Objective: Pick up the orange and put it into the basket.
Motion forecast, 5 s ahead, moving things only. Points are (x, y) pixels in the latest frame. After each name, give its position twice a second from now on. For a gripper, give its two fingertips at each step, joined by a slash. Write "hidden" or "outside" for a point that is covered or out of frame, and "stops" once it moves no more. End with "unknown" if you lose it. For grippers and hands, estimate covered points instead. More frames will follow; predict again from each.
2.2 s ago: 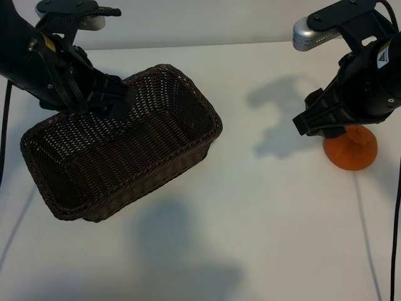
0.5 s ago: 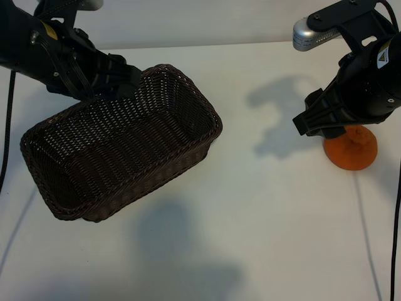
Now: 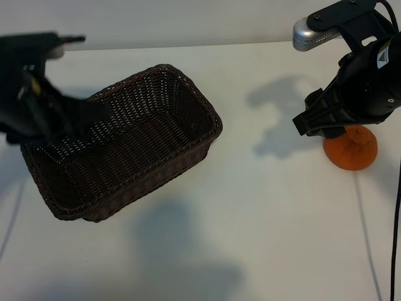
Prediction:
dark brown wicker basket: (122, 142) (122, 142) (122, 142) (122, 142) (122, 142) (122, 142) (122, 142) (122, 142) (125, 143) (135, 144) (138, 146)
robot's left gripper: (55, 134)/(91, 132) (24, 149)/(60, 138) (24, 171)/(59, 157) (36, 180)/(68, 163) (34, 186)/(66, 168) (29, 189)/(62, 173) (37, 193)/(69, 178) (51, 198)/(81, 182) (57, 202)/(87, 187) (65, 197)/(85, 187) (65, 196)/(86, 186)

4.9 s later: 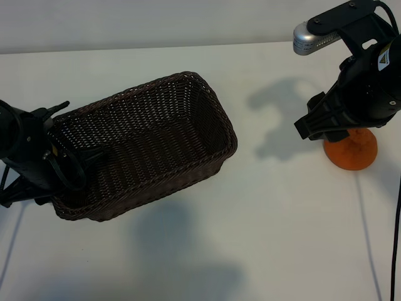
dark brown wicker basket: (138, 146) (135, 146) (141, 142) (144, 128) (145, 114) (161, 110) (185, 107) (194, 98) (204, 107) (207, 113) (209, 116)
robot's left gripper: (65, 197)/(86, 186) (56, 171)/(76, 159) (56, 154)/(71, 143) (58, 141)/(72, 129) (59, 133)/(73, 122) (81, 96)/(96, 88) (110, 103)/(123, 95) (115, 103)/(128, 94) (134, 114)/(146, 105) (137, 120)/(149, 111) (136, 126)/(154, 114)
robot's right gripper: (312, 132)/(343, 117) (312, 132)/(343, 117) (310, 133)/(342, 118) (312, 136)/(344, 121) (313, 138)/(344, 123) (314, 140)/(346, 125) stops

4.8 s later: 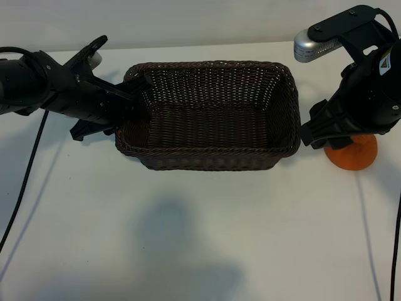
robot's left gripper: (138, 123)/(150, 114) (130, 126)/(157, 108) (105, 125)/(135, 113) (91, 95)/(123, 86) (30, 82)/(66, 76) outside outside outside outside outside outside

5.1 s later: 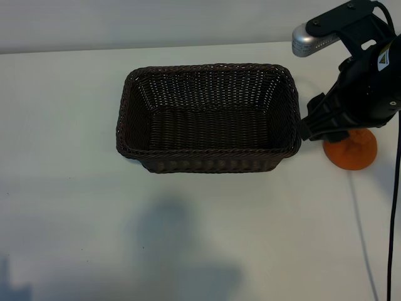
orange: (350, 146) (350, 146) (350, 146) (350, 146) (350, 146) (350, 146) (351, 145) (355, 137) (360, 129) (356, 114) (345, 93)
robot's right gripper: (312, 134)/(343, 118) (316, 112)/(350, 99) (351, 99)/(388, 86) (363, 107)/(398, 97) (344, 132)/(377, 124) (348, 132)/(379, 131) (340, 127)/(371, 126) (341, 139)/(366, 139) (355, 138)/(360, 138) (374, 82)/(379, 81) (353, 80)/(357, 79)

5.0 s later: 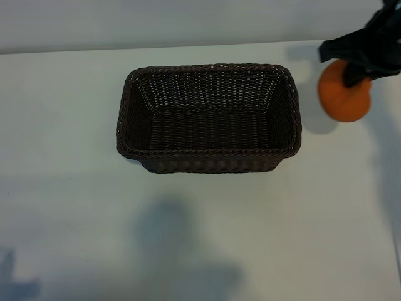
orange: (344, 91) (268, 109) (238, 122) (234, 133) stops
robot's right gripper: (348, 81)/(352, 80) (265, 98)/(268, 97) (231, 111)/(235, 110) (231, 128)/(236, 126) (213, 123)/(243, 113) (217, 75)/(248, 65) (366, 28)/(400, 25) outside outside outside outside

